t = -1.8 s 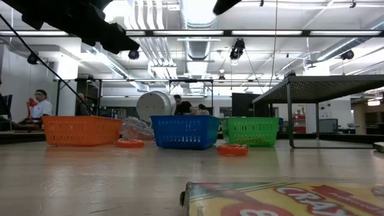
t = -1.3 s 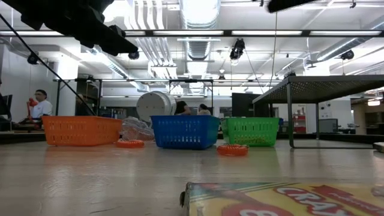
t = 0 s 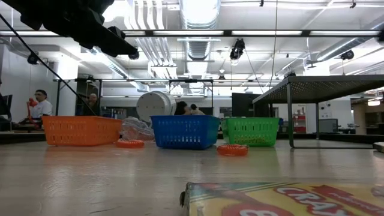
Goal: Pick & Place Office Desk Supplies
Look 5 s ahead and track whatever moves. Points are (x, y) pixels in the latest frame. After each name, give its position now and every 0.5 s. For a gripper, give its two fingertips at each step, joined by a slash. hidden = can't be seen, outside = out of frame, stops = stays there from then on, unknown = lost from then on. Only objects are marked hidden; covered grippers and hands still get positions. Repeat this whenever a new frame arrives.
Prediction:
yellow Crayola crayon box: (312, 205) (312, 205) (312, 205) (312, 205) (312, 200) (312, 196) (312, 191) (316, 166) (306, 117) (275, 79) (233, 66)
robot's right gripper: outside outside outside outside outside outside outside outside (354, 67)/(354, 67) (278, 38)/(278, 38) (240, 38)/(240, 38)

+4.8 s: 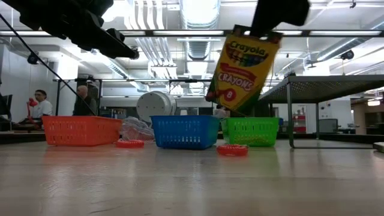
yellow Crayola crayon box: (243, 71) (218, 58) (197, 52) (197, 67) (192, 78) (191, 90) (185, 91) (187, 98) (189, 111) (189, 121) (188, 133)
robot's right gripper: (254, 39)/(255, 39) (221, 38)/(221, 38) (208, 29)/(208, 29) (204, 45)/(204, 45) (196, 56)/(196, 56) (192, 70)/(192, 70) (185, 67)/(185, 67) (187, 75)/(187, 75) (190, 89)/(190, 89) (193, 99)/(193, 99) (195, 116)/(195, 116)

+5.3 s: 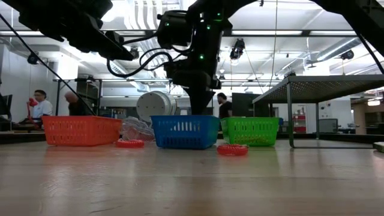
robot's right gripper: (196, 119)/(196, 119) (192, 116)/(194, 115) (180, 82)/(183, 83) (180, 50)/(183, 51) (220, 37)/(224, 38) (338, 45)/(342, 48) outside outside outside outside outside

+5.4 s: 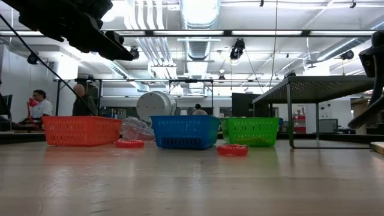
yellow Crayola crayon box: (381, 148) (381, 148) (382, 148) (382, 147) (383, 147) (383, 143) (367, 126) (315, 91) (245, 45) (204, 43) (193, 67)
robot's right gripper: outside outside outside outside outside outside outside (337, 58)/(337, 58) (269, 15)/(269, 15) (222, 13)/(222, 13) (205, 42)/(205, 42)

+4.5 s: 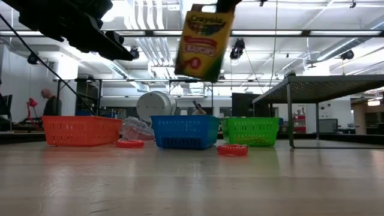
yellow Crayola crayon box: (204, 43) (193, 67) (189, 78) (188, 89) (186, 96) (185, 101) (184, 99) (186, 103) (187, 114) (187, 129) (186, 135)
robot's right gripper: (222, 13)/(222, 13) (205, 42)/(205, 42) (198, 52)/(198, 52) (198, 67)/(198, 67) (196, 78)/(196, 78) (194, 81)/(194, 81) (192, 76)/(192, 76) (196, 82)/(196, 82) (200, 97)/(200, 97) (203, 128)/(203, 128) (201, 123)/(201, 123)

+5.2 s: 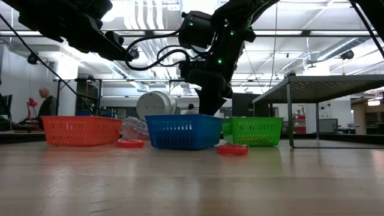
robot's right gripper: (200, 123)/(202, 123) (199, 123)/(202, 123) (192, 64)/(195, 66) (219, 32)/(222, 33) (241, 32)/(242, 32) (266, 9)/(263, 13) (276, 12)/(274, 15) (277, 15)/(275, 17) outside/(305, 3) outside outside

